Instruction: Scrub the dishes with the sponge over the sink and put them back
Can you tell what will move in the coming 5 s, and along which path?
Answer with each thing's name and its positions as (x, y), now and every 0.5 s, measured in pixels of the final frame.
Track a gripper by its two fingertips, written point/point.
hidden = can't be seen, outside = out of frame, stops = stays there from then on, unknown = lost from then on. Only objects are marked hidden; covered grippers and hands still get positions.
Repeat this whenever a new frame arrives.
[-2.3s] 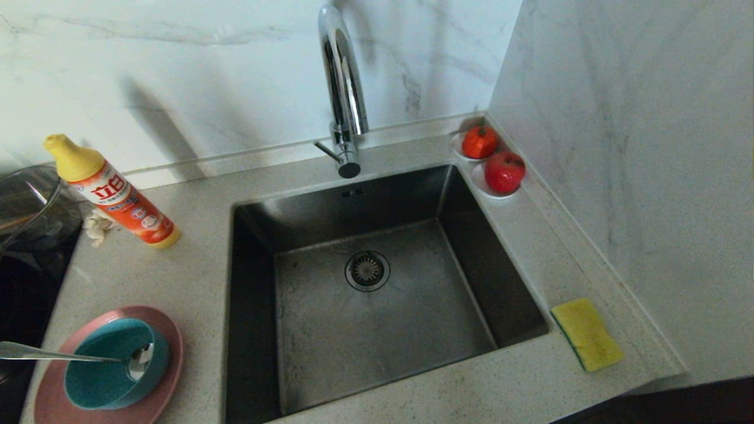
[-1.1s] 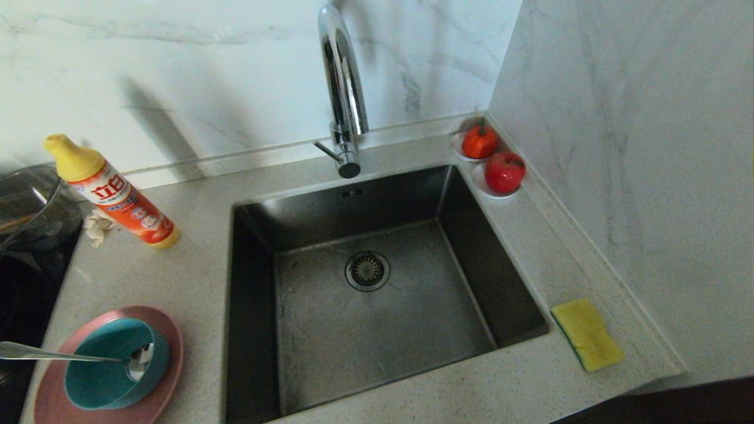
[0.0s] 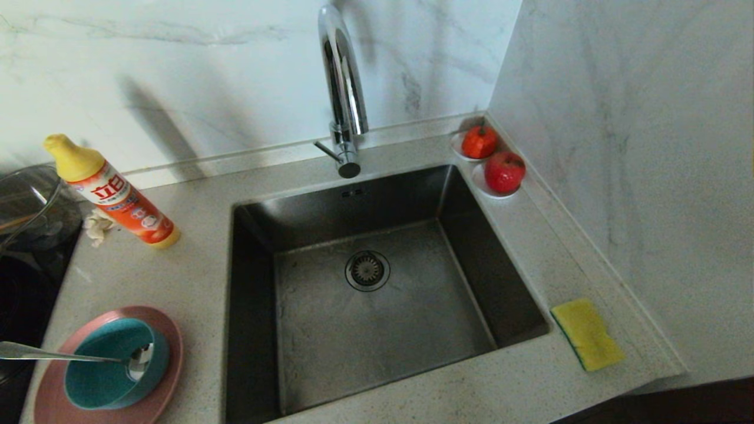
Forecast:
yellow and green sponge: (587, 334) (587, 334) (587, 334) (587, 334) (587, 334) (596, 316) stops
robot's right gripper: outside outside (691, 386)/(692, 386) (644, 365)/(645, 365) (601, 349)/(623, 343) (581, 340)/(619, 327) (581, 343)/(626, 325) (585, 344)/(633, 323) (586, 347)/(635, 323) (587, 356)/(636, 327) (583, 361)/(633, 330)

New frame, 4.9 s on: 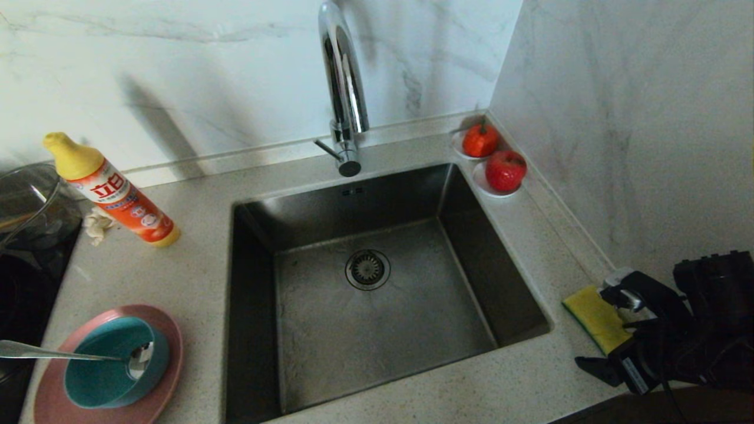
yellow and green sponge: (600, 320) (591, 323) (589, 322) (589, 322) (589, 322) (589, 322) (587, 321) (584, 320) (582, 318) stops
robot's right gripper: (584, 361)/(634, 330) (573, 365)/(621, 332) (575, 363)/(623, 329) (580, 367)/(630, 334) (580, 370)/(629, 338) (580, 369)/(629, 337) (576, 363)/(625, 333) (575, 361)/(625, 331) (585, 352)/(611, 337) (598, 347)/(600, 346) (599, 337)/(600, 337)

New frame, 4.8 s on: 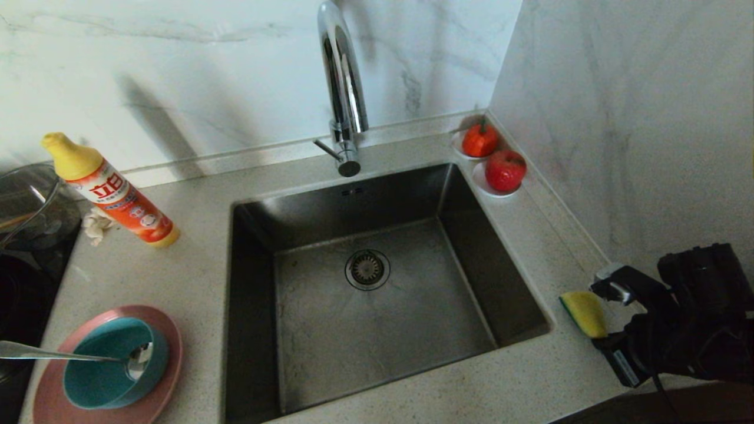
yellow and green sponge: (587, 318) (569, 307) (543, 302) (517, 298) (487, 294) (439, 293) (420, 309) (405, 313) (401, 310) (399, 306) (399, 302)
robot's right gripper: (600, 343)/(602, 342) (584, 332)/(586, 331) (560, 325)/(562, 324) (547, 319)/(547, 317) (522, 318)/(523, 316) (470, 313)/(471, 311) (452, 329)/(452, 327) (437, 330)/(437, 328) (431, 327)/(431, 325) stops

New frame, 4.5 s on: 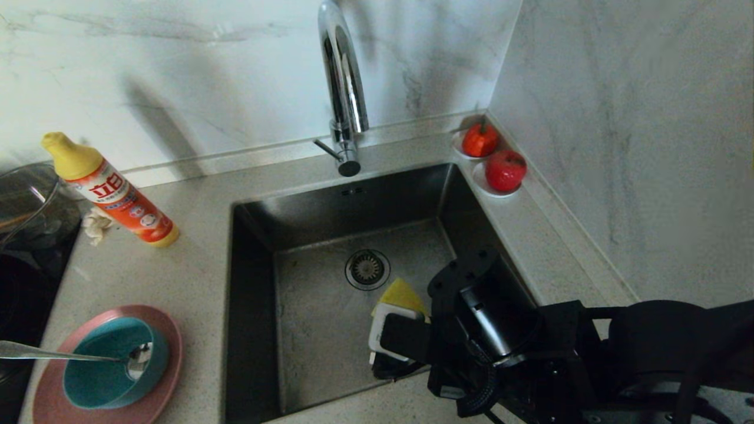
yellow and green sponge: (399, 306) (399, 303) (399, 299) (399, 294) (399, 292) (400, 290) (402, 288) (403, 285) (405, 284) stops
orange dish soap bottle with yellow top: (117, 196) (117, 196) (117, 196) (117, 195) (115, 195) (114, 194) (114, 194) (114, 193) (113, 191) (117, 187) (124, 181)
robot's left gripper: outside outside (95, 203)/(97, 203) (101, 218)/(133, 212) (85, 223)/(148, 208) (80, 232)/(149, 209) (89, 230)/(157, 204) (100, 224)/(163, 197) (110, 214)/(169, 187) (119, 213)/(171, 189) (134, 203)/(162, 191)
robot's right gripper: (431, 325)/(431, 323) (428, 324)/(429, 322) (429, 321)/(430, 319) (429, 313)/(430, 311) (430, 312)/(431, 310) (430, 310)/(430, 308) (433, 308)/(433, 306) (434, 306)/(434, 304) (435, 304)/(436, 302) stops

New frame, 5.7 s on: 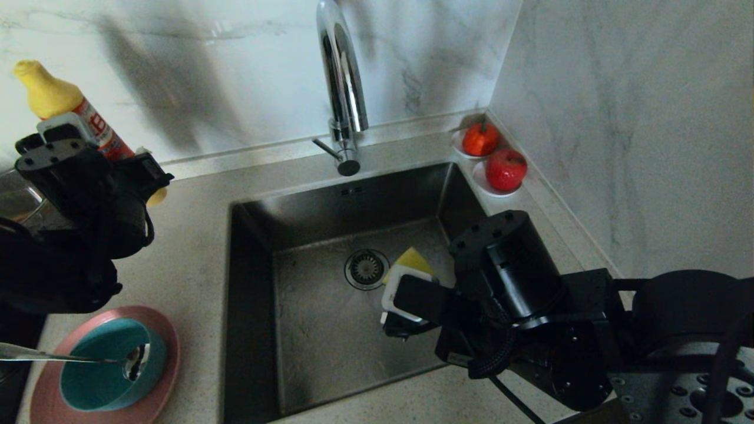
yellow and green sponge: (410, 274) (411, 265) (411, 256) (409, 256) (403, 244) (392, 224) (390, 210) (378, 208) (351, 226) (339, 239) (337, 247)
orange dish soap bottle with yellow top: (94, 137) (94, 95) (108, 67) (128, 74) (151, 129) (156, 186) (166, 235) (183, 255) (211, 253) (233, 255) (243, 272)
robot's left gripper: (110, 167)/(143, 156) (107, 125)/(146, 125) (120, 108)/(160, 126) (139, 99)/(173, 127) (157, 153)/(184, 188) (162, 198)/(184, 235) (167, 238)/(185, 276) (176, 244)/(190, 283) (197, 236)/(210, 272) (217, 232)/(230, 265) (225, 248)/(235, 281)
robot's right gripper: (441, 296)/(442, 294) (443, 288)/(444, 286) (441, 279)/(442, 277) (441, 277)/(442, 276) (432, 266)/(433, 264) (418, 246)/(418, 244) (419, 222)/(421, 220) (397, 222)/(399, 220) (369, 243)/(370, 241) (358, 261)/(359, 259) (356, 265)/(358, 263)

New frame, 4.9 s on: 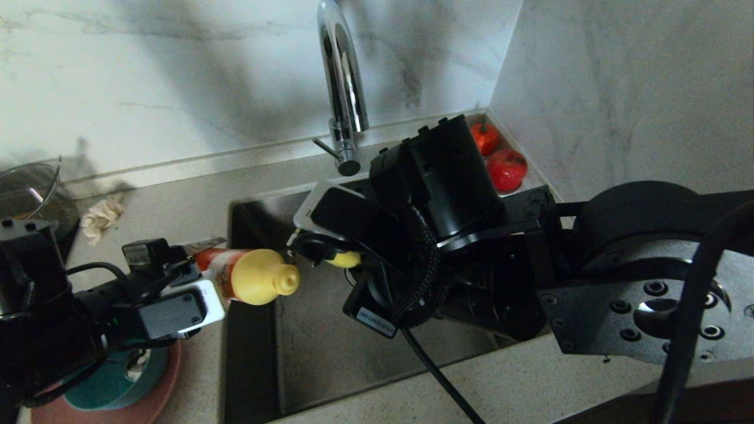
yellow and green sponge: (337, 245) (340, 258) (345, 277) (345, 281) (339, 283) (349, 290) (359, 296) (369, 301) (365, 279) (349, 227) (339, 237)
orange dish soap bottle with yellow top: (242, 274) (249, 256) (257, 231) (261, 227) (259, 210) (241, 188) (222, 165) (202, 140) (172, 76) (197, 81) (217, 115)
robot's left gripper: (225, 247)/(236, 280) (219, 236)/(230, 268) (222, 216)/(234, 246) (231, 213)/(244, 243) (229, 189)/(243, 220) (233, 172)/(249, 201) (208, 164)/(225, 192) (184, 108)/(207, 140) (146, 48)/(177, 86) (175, 102)/(207, 132) (202, 157)/(231, 186)
robot's right gripper: (356, 265)/(358, 263) (358, 278)/(359, 276) (361, 297)/(362, 295) (359, 301)/(360, 299) (354, 302)/(356, 300) (360, 317)/(361, 315) (389, 334)/(390, 332) (408, 331)/(409, 329) (400, 302)/(401, 300) (378, 259)/(379, 257) (362, 271)/(363, 269)

